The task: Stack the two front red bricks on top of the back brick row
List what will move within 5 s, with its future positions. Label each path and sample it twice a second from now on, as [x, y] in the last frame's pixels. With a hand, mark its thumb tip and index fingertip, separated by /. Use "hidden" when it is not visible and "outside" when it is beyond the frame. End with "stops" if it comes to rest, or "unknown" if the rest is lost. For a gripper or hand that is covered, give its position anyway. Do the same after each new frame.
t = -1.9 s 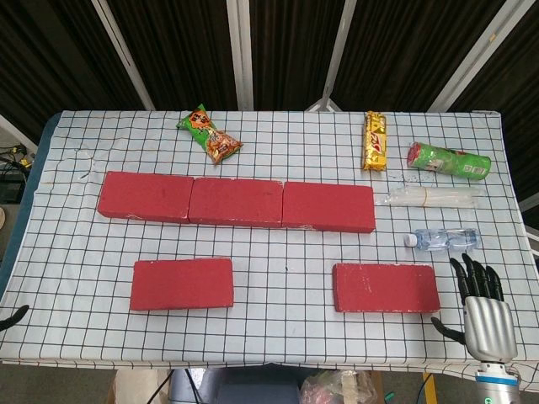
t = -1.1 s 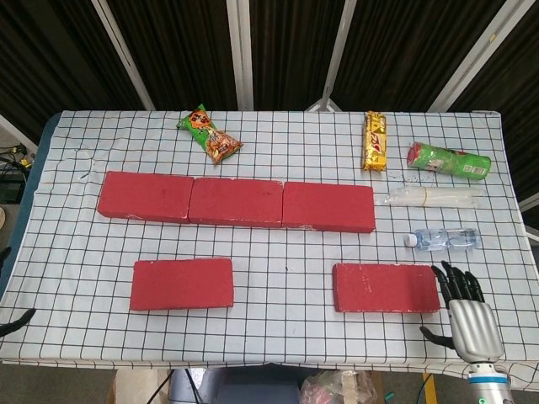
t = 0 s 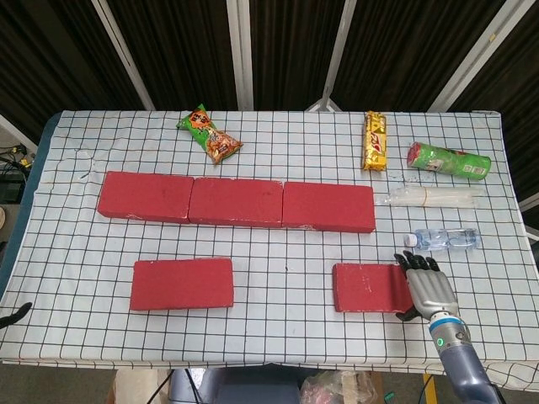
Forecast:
red brick: [387, 288] [387, 288] [387, 288] [385, 293] [384, 290] [376, 260] [347, 221] [310, 205] [288, 199] stops
left robot hand: [31, 304]/[6, 242] [32, 303]/[7, 242] [31, 302]/[5, 241] [29, 302]/[3, 241] [29, 303]/[3, 241] [27, 302]/[2, 241] [19, 299]/[0, 240] [15, 296]/[0, 239] [8, 294]/[0, 238] outside outside
right robot hand: [397, 315]/[395, 255] [388, 316]/[386, 258] [383, 315]/[380, 258] [382, 318]/[380, 264] [382, 314]/[378, 262] [374, 286]/[371, 232] [344, 246]/[342, 193] [307, 225]/[307, 176] [284, 219]/[286, 170] stops

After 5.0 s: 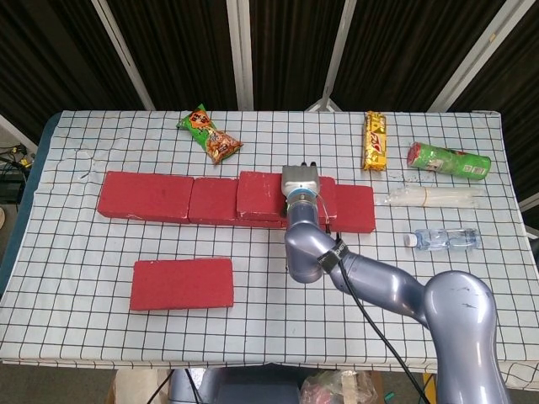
left robot hand: outside outside outside outside outside outside [15, 298]/[3, 239] [46, 300]/[24, 239] [82, 297]/[69, 237] [105, 300]/[103, 238] [136, 306]/[143, 245]
right robot hand: [282, 215]/[284, 168] [282, 215]/[284, 168] [283, 215]/[284, 168] [283, 216]/[285, 168] [283, 216]/[285, 167] [284, 215]/[285, 161] [334, 222]/[338, 160] [402, 249]/[418, 185] [421, 297]/[436, 236] [423, 316]/[434, 256] [421, 319]/[429, 258]

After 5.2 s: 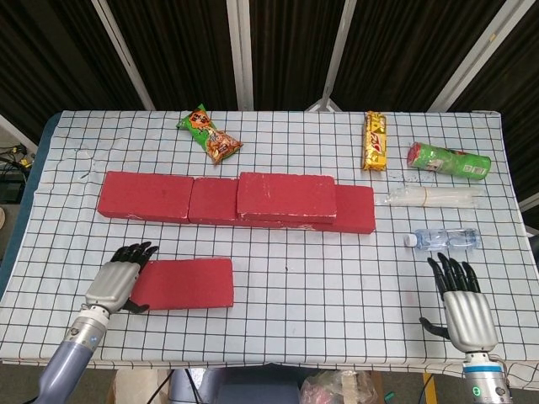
red brick: [182, 284] [182, 284] [182, 284] [182, 284] [178, 278] [170, 258] [164, 229] [157, 201] [158, 188] [168, 189] [178, 189]
left robot hand: [148, 307]/[157, 247] [165, 308]/[176, 250] [170, 312]/[182, 255] [169, 309]/[181, 252] [167, 304]/[176, 252] [158, 285]/[166, 231] [148, 253]/[162, 200] [141, 223]/[157, 173] [144, 208]/[158, 161] [156, 207]/[169, 162] [165, 207]/[179, 163]
right robot hand: [421, 319]/[429, 258] [423, 317]/[432, 257] [425, 316]/[436, 257] [424, 317]/[435, 258] [423, 318]/[435, 258] [424, 317]/[436, 258] [427, 315]/[438, 256] [432, 311]/[445, 254] [435, 307]/[449, 250] [435, 304]/[451, 247] [438, 303]/[457, 247]

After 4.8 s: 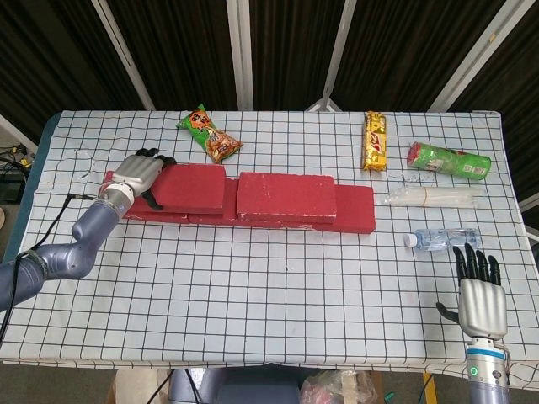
red brick: [174, 189] [183, 189] [187, 192] stops
left robot hand: [162, 207]/[176, 162] [171, 208]/[184, 163] [175, 210]/[189, 165] [177, 210]/[191, 166] [177, 210]/[191, 166] [177, 211]/[192, 166] [178, 212]/[194, 165] [158, 213]/[173, 157] [130, 225]/[143, 172] [119, 234]/[131, 183] [125, 235]/[139, 185]

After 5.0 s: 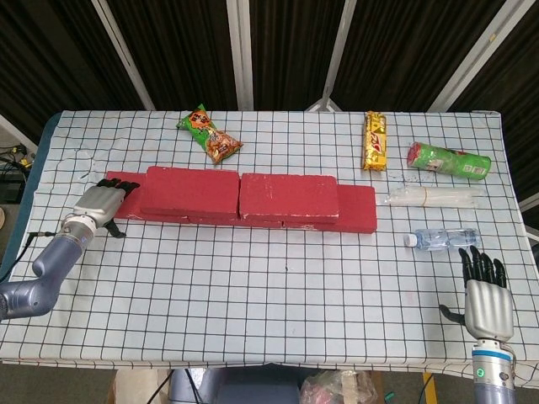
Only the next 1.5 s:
left robot hand: [125, 235]/[139, 185] [134, 237]/[146, 188] [118, 243]/[129, 199] [91, 263]/[97, 206]

